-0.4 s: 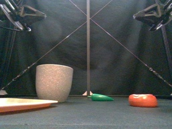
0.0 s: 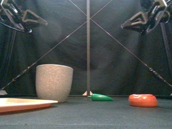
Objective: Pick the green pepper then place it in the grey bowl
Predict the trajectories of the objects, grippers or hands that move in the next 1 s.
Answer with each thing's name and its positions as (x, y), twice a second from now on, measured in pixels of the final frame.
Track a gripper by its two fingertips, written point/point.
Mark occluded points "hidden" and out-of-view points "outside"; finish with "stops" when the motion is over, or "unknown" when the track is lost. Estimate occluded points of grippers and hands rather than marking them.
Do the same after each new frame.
right gripper: (121, 26)/(122, 27) (106, 50)/(108, 59) (92, 83)/(96, 85)

